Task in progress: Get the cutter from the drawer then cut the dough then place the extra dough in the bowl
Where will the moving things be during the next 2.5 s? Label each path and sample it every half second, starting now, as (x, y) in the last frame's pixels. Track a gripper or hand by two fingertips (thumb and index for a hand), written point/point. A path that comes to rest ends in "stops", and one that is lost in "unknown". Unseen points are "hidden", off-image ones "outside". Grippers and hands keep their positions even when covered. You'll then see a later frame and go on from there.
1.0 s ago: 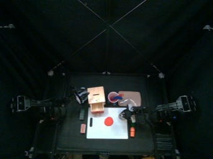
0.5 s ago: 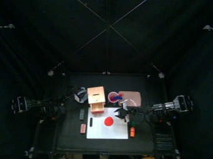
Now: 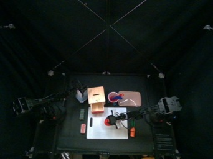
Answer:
red-fronted wooden drawer: (98, 108) (98, 108) (98, 107) (97, 104) (97, 100) (96, 98)
left gripper: (83, 96)/(82, 94) (89, 92)/(88, 91) (93, 91)/(91, 90) (95, 92)/(94, 92) (96, 91)/(95, 91) (98, 90)/(97, 90)
right gripper: (106, 123)/(105, 120) (102, 120)/(103, 118) (99, 114)/(101, 114) (98, 109)/(100, 109) (97, 105)/(99, 104) (97, 103)/(98, 103)
hand on the left: outside (67, 158)/(71, 151) (72, 157)/(76, 149) (76, 157)/(80, 150) (78, 157)/(82, 150) (80, 158)/(84, 150)

